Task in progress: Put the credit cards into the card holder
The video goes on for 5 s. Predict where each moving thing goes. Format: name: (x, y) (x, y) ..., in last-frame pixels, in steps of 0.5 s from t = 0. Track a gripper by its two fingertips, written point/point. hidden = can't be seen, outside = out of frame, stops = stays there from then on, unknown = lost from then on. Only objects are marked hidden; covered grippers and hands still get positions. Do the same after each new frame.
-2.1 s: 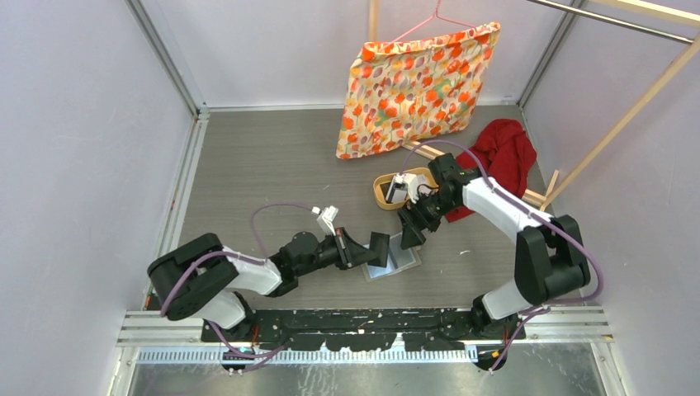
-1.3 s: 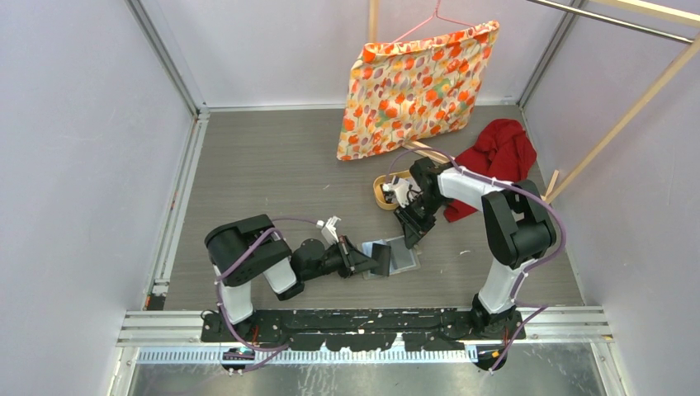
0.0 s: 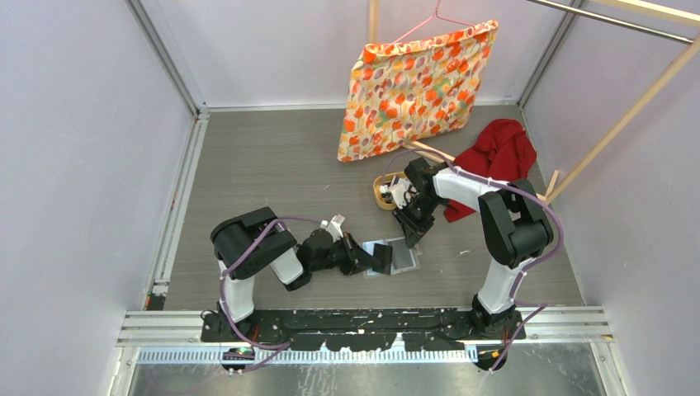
robot's left gripper: (379, 261)/(380, 261) (381, 259)/(381, 259) (384, 259)/(385, 259) (387, 259)/(388, 259) (387, 258)/(387, 258) (387, 258)/(387, 258) (389, 258)/(390, 258) (393, 259)/(395, 258) stops
robot's right gripper: (409, 246)/(411, 244) (409, 246)/(411, 244) (409, 246)/(411, 245) (409, 246)/(411, 245) (409, 246)/(411, 245) (408, 247)/(410, 245) (408, 247)/(410, 245) (407, 247)/(412, 242) (401, 240)/(403, 239) (394, 246)/(395, 246) (400, 247)/(401, 247)

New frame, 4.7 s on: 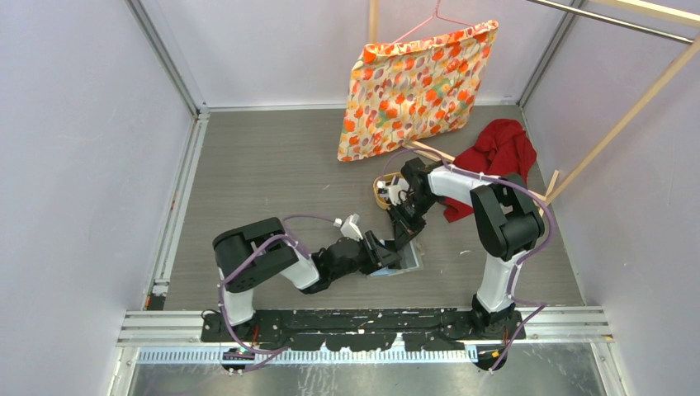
robot's left gripper: (393, 260)/(400, 257) (388, 261)/(398, 257) (386, 261)/(394, 259) (379, 260)/(387, 259) (375, 258)/(383, 257) (373, 254)/(380, 253) (370, 247)/(372, 247) (375, 251)/(376, 251) (385, 257)/(386, 257) (381, 256)/(384, 256) (343, 238)/(366, 244)
robot's right gripper: (397, 247)/(398, 247) (400, 247)/(401, 246) (397, 247)/(400, 246) (409, 240)/(411, 238) (412, 249)/(413, 248) (411, 251)/(412, 250) (411, 251)/(412, 250) (411, 251)/(412, 250) (411, 251)/(412, 251) (412, 244)/(414, 241) (415, 238)/(420, 225)

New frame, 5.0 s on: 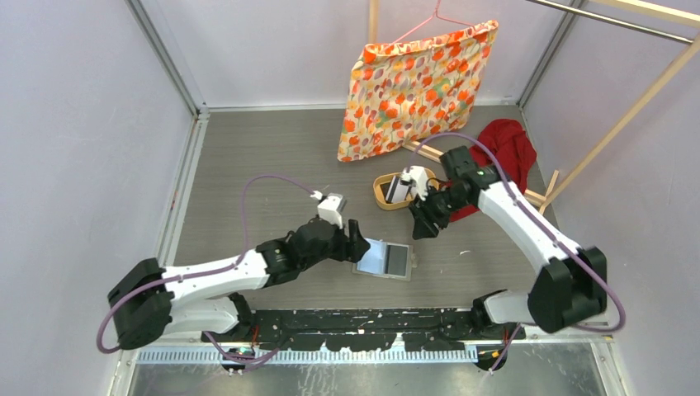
robot's left gripper: (349, 239)/(368, 243) (335, 249)/(359, 251) (345, 260)/(365, 259) (337, 252)/(357, 251) (332, 251)/(353, 251) (331, 251)/(352, 251) (329, 250)/(350, 249) (328, 250)/(348, 250) (327, 249)/(347, 249) (338, 243)/(359, 245) (352, 205)/(374, 203)
robot's right gripper: (414, 236)/(419, 226) (415, 249)/(418, 234) (405, 224)/(415, 213) (393, 183)/(412, 184) (390, 180)/(413, 185) (390, 179)/(411, 183) (391, 179)/(412, 183) (391, 181)/(409, 184) (396, 179)/(408, 181) (401, 179)/(413, 182) (402, 186)/(418, 188)

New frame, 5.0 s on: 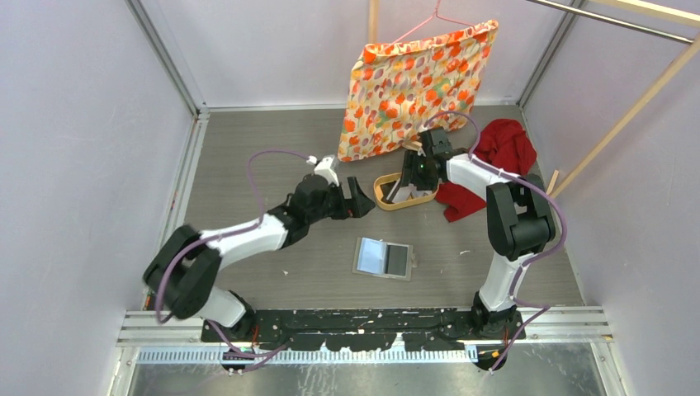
white card with black stripe: (399, 193) (400, 192) (399, 192) (397, 193) (394, 193) (390, 191) (385, 190) stops
robot's left gripper: (351, 205)/(374, 204) (370, 195)/(387, 194) (385, 195)/(398, 194) (385, 192)/(399, 193) (378, 186)/(393, 188) (377, 187)/(393, 188) (377, 187)/(393, 189) (373, 192)/(389, 193) (369, 186)/(385, 187) (373, 180)/(389, 183) (366, 187)/(385, 190)
robot's right gripper: (401, 186)/(418, 188) (406, 184)/(421, 188) (400, 180)/(411, 185) (400, 181)/(409, 186) (396, 185)/(405, 190) (392, 183)/(401, 189) (389, 179)/(395, 185) (386, 174)/(391, 180) (384, 173)/(387, 177) (383, 174)/(386, 177) (384, 185)/(391, 187)

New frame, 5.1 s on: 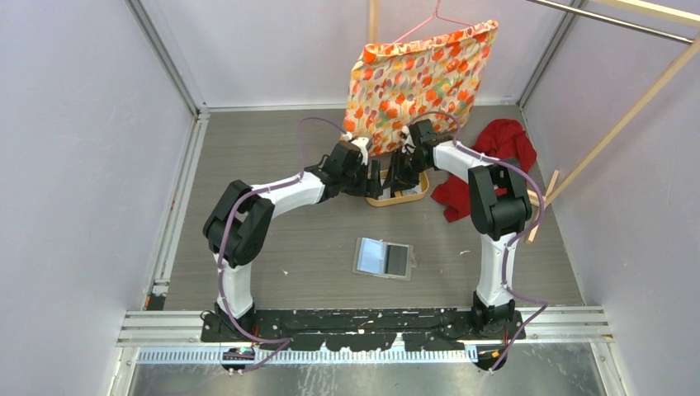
white card with black stripe: (385, 188) (382, 188) (378, 186) (379, 185) (380, 184) (381, 180) (383, 170) (389, 188) (391, 202) (392, 210) (392, 222)
robot's left gripper: (363, 189)/(382, 192) (365, 190)/(383, 192) (361, 189)/(379, 189) (366, 190)/(383, 191) (366, 190)/(383, 190) (360, 188)/(377, 188) (350, 186)/(365, 185) (355, 195)/(362, 195) (378, 203)/(383, 207) (384, 204)/(385, 204) (382, 218)/(382, 218)
robot's right gripper: (384, 188)/(391, 191) (380, 187)/(386, 190) (378, 181)/(382, 186) (370, 180)/(373, 183) (377, 181)/(380, 182) (382, 185)/(382, 185) (391, 163)/(391, 163) (393, 188)/(393, 188) (395, 200)/(395, 200) (397, 209)/(397, 207) (396, 226)/(396, 217)

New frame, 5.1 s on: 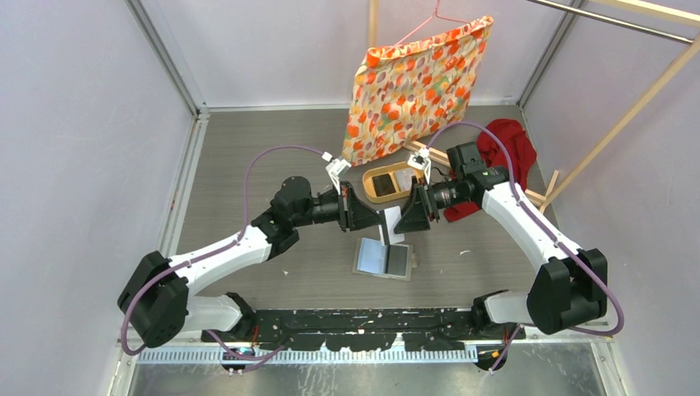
black credit card: (397, 260) (397, 260) (397, 260) (397, 260) (398, 260) (398, 260) (392, 253) (392, 244) stops
white card with black stripe: (392, 225) (392, 233) (393, 241) (395, 240) (395, 237) (395, 236) (387, 234) (387, 238) stops
robot's left gripper: (384, 219)/(384, 220) (379, 223)/(384, 228) (344, 248)/(358, 250) (352, 251)/(364, 250) (363, 254)/(366, 254) (356, 258)/(356, 258) (356, 258)/(356, 258) (360, 253)/(360, 252) stops
robot's right gripper: (395, 229)/(395, 222) (395, 228)/(395, 228) (397, 237)/(397, 237) (400, 235)/(400, 235) (400, 233)/(400, 233) (402, 226)/(402, 226) (393, 228)/(393, 228) (392, 233)/(392, 233) (391, 229)/(391, 229) (391, 237)/(391, 237) (390, 237)/(390, 237)

